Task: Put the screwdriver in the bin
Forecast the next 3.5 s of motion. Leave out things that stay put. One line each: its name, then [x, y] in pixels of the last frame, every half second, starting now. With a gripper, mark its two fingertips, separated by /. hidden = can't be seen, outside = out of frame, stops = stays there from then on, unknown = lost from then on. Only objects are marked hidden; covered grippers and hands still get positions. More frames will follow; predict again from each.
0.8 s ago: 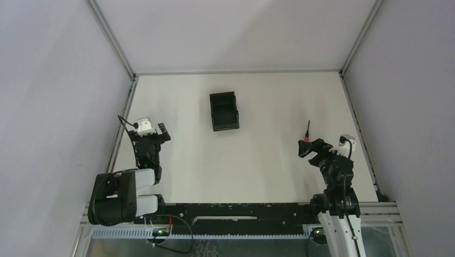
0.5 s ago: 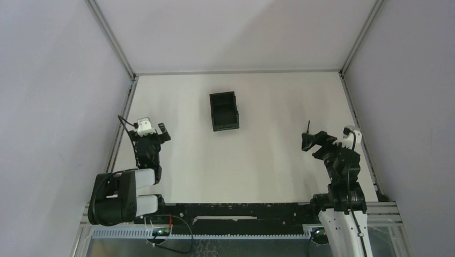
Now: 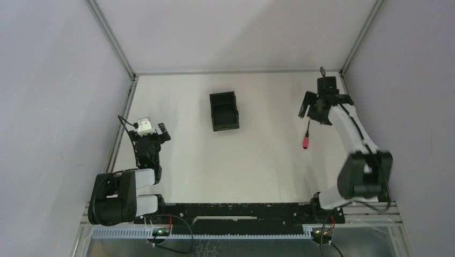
red-handled screwdriver: [307, 136] [305, 135] [291, 113] [265, 98] [222, 107] [225, 114] stops
right gripper: [300, 116]/[319, 121] [302, 135]/[308, 137] [288, 115]/[294, 115] [263, 99]/[268, 99] [220, 108]/[225, 106] [223, 116]/[229, 113] [219, 111]/[235, 106] [234, 111]/[247, 106]

